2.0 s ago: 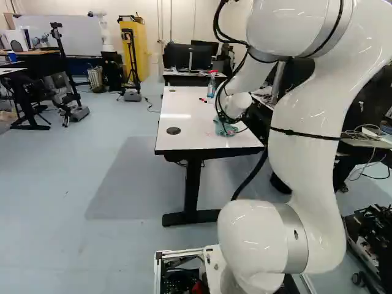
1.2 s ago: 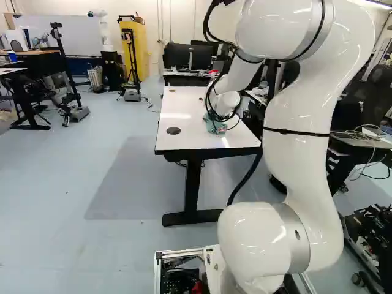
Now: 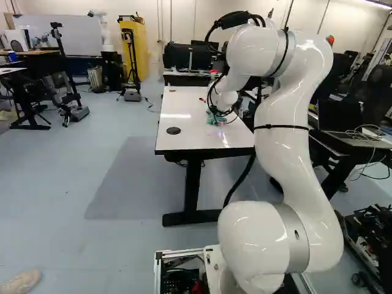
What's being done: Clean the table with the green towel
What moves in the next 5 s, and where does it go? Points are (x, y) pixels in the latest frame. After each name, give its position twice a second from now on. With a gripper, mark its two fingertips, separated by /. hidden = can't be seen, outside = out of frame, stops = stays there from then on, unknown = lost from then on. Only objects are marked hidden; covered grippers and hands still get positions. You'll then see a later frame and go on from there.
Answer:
green towel: (216, 117) (222, 117) (226, 118) (226, 121) (223, 123) (224, 124) (226, 126) (229, 129) (227, 130) (222, 128) (219, 124)
robot's right gripper: (214, 114)/(217, 115) (221, 114)/(224, 115) (227, 116)/(230, 117) (228, 119)/(231, 120) (223, 121)/(226, 122) (220, 121)/(222, 122) (223, 120)/(226, 121) (228, 125)/(231, 126) (225, 126)/(229, 127) (220, 124)/(223, 124) (217, 120)/(220, 121)

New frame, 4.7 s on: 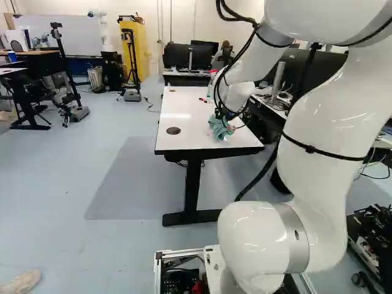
green towel: (221, 127) (219, 123) (217, 119) (217, 116) (217, 114) (219, 114) (219, 116) (219, 118) stops
robot's right gripper: (218, 123)/(222, 123) (216, 119)/(219, 119) (216, 115)/(219, 116) (215, 112)/(218, 113) (216, 109)/(218, 110) (217, 110)/(220, 111) (217, 113)/(220, 113) (217, 115)/(219, 116) (216, 117)/(219, 118) stops

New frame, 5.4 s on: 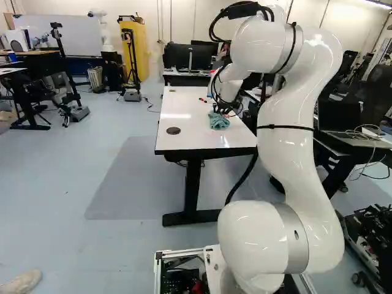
green towel: (219, 120) (219, 119) (222, 119) (227, 121) (228, 124) (223, 125) (217, 124) (215, 120) (216, 118) (220, 119) (221, 120)
robot's right gripper: (216, 119)/(219, 120) (215, 118)/(218, 118) (222, 117)/(224, 118) (227, 120)/(230, 120) (227, 123)/(230, 124) (221, 124)/(224, 125) (214, 122)/(217, 123) (212, 119)/(215, 119) (215, 117)/(218, 117) (221, 118)/(224, 118) (221, 120)/(224, 121)

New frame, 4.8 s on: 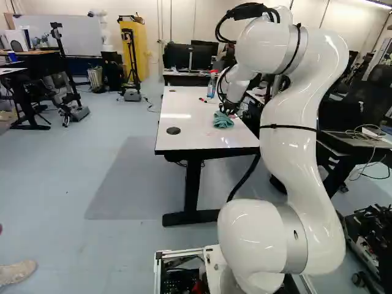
green towel: (223, 120) (218, 121) (216, 121) (220, 121) (224, 121) (226, 123) (230, 125) (236, 128) (239, 129) (237, 132) (233, 134)
robot's right gripper: (222, 120)/(225, 120) (217, 120)/(219, 121) (212, 120)/(215, 120) (219, 118)/(222, 118) (222, 120)/(225, 120) (224, 121)/(227, 122) (224, 122)/(228, 123) (231, 126)/(235, 126) (236, 127)/(240, 128) (234, 131)/(237, 131) (229, 131)/(233, 131)

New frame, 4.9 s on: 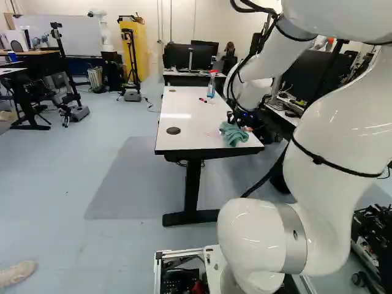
green towel: (233, 134) (232, 135) (227, 135) (226, 135) (224, 135) (225, 139) (225, 142) (225, 142) (223, 140) (220, 136) (214, 133)
robot's right gripper: (230, 130)/(234, 131) (228, 131)/(232, 131) (224, 130)/(227, 130) (221, 130)/(225, 130) (221, 131)/(225, 131) (221, 134)/(225, 135) (222, 137)/(225, 137) (222, 138)/(225, 138) (221, 137)/(224, 137) (217, 133)/(220, 133) (211, 130)/(215, 130)

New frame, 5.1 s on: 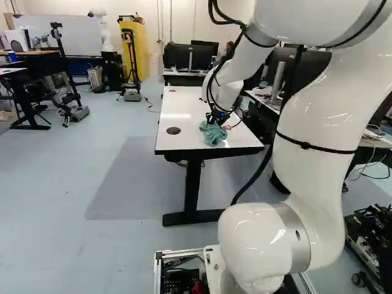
green towel: (213, 133) (216, 137) (222, 136) (221, 133) (216, 133) (213, 136) (216, 138) (222, 137) (222, 133) (224, 136) (227, 139)
robot's right gripper: (210, 130)/(213, 130) (213, 134)/(216, 134) (220, 133)/(224, 133) (219, 129)/(222, 130) (210, 129)/(214, 129) (206, 132)/(210, 132) (212, 135)/(215, 135) (219, 133)/(222, 133) (219, 130)/(222, 130) (223, 130)/(227, 131) (223, 137)/(227, 137)

